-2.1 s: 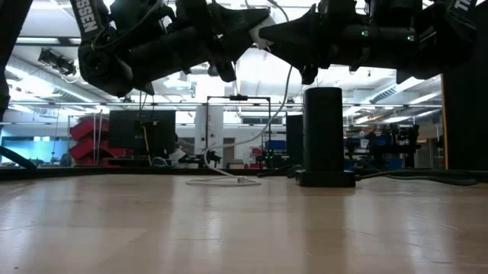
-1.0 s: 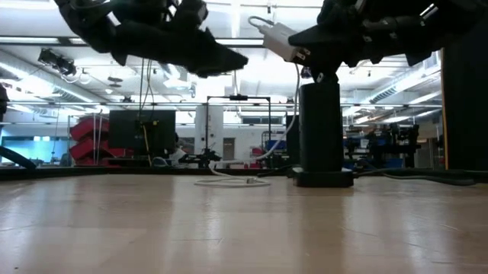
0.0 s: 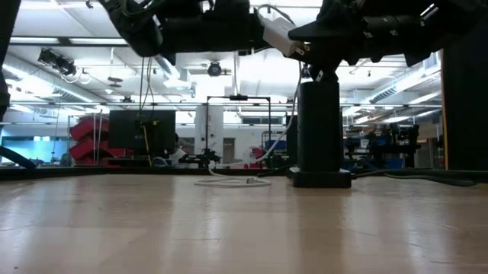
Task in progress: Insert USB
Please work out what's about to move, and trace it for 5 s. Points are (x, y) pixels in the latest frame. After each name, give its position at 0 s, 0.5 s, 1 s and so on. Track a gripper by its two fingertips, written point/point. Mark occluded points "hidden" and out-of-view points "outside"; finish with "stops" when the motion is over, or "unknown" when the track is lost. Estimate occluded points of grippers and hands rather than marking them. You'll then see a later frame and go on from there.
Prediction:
white USB charger: (284, 37) (285, 39) (286, 44) (285, 52) (284, 61) (287, 59) (289, 57) (290, 56) (288, 58) (288, 62) (277, 70)
white USB cable: (259, 132) (257, 130) (238, 121) (233, 123) (273, 145) (273, 145) (273, 145) (273, 144) (271, 143) (269, 141) (264, 142)
robot's left gripper: (295, 32)/(298, 31) (287, 32)/(292, 31) (224, 31)/(225, 32) (201, 63)/(202, 64) (234, 83)/(234, 84) (271, 29)/(271, 43) (288, 36)/(286, 53) (291, 44)/(286, 61) (290, 51)/(282, 67) (284, 62)/(279, 71) (273, 71)/(269, 81)
robot's right gripper: (289, 42)/(286, 50) (289, 43)/(287, 51) (289, 45)/(287, 53) (285, 63)/(284, 70) (286, 71)/(285, 78) (289, 72)/(288, 79) (296, 70)/(294, 77) (296, 66)/(294, 74) (293, 60)/(291, 68) (291, 61)/(289, 69) (295, 33)/(288, 53)

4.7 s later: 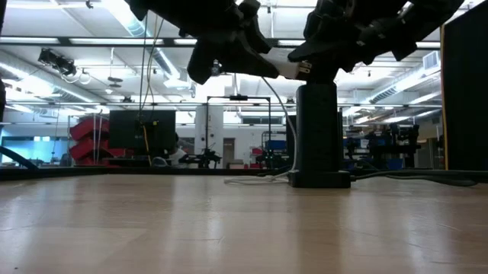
white USB charger: (286, 63) (271, 75) (246, 81) (247, 85) (252, 94) (261, 107) (270, 120) (275, 126) (276, 122) (276, 118) (276, 115)
white USB cable: (268, 140) (261, 143) (253, 143) (254, 144) (255, 146) (256, 148) stops
black power strip tower: (318, 137) (318, 137) (318, 137) (318, 137) (318, 137) (320, 137) (321, 137) (321, 136) (318, 132) (315, 128) (313, 126)
robot's left gripper: (280, 66)/(276, 75) (266, 77)/(263, 88) (241, 81)/(243, 93) (245, 85)/(245, 98) (245, 91)/(245, 103) (245, 92)/(246, 103) (262, 110)/(261, 123) (271, 123)/(270, 137) (271, 118)/(271, 133) (274, 110)/(274, 124) (275, 109)/(274, 125)
robot's right gripper: (289, 58)/(286, 71) (305, 22)/(296, 40) (320, 68)/(312, 77) (317, 86)/(310, 99) (313, 88)/(306, 97) (320, 105)/(315, 118) (319, 116)/(314, 129) (305, 139)/(300, 147) (305, 134)/(300, 144) (299, 117)/(295, 133) (291, 118)/(289, 134)

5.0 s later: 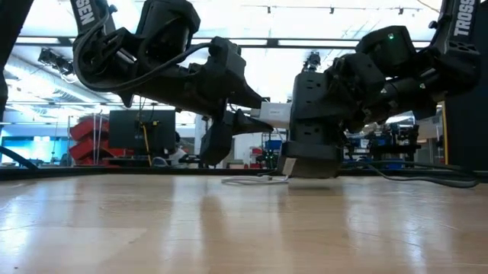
white USB charger: (276, 115) (274, 107) (287, 107) (283, 121) (281, 132) (285, 132) stops
black power strip tower: (313, 126) (312, 123) (323, 115) (318, 128) (316, 139) stops
robot's left gripper: (275, 109)/(274, 125) (276, 98)/(278, 119) (242, 58)/(247, 73) (227, 64)/(230, 60) (227, 70)/(230, 66) (227, 73)/(230, 68) (195, 32)/(195, 30) (169, 39)/(169, 39) (150, 54)/(150, 54) (150, 77)/(150, 77) (150, 78)/(150, 78)
robot's right gripper: (291, 118)/(289, 134) (290, 115)/(287, 130) (306, 113)/(301, 124) (318, 137)/(311, 139) (302, 146)/(298, 149) (306, 93)/(301, 105) (348, 56)/(344, 60) (362, 49)/(362, 49) (371, 72)/(371, 72) (371, 78)/(371, 78) (369, 82)/(369, 83)

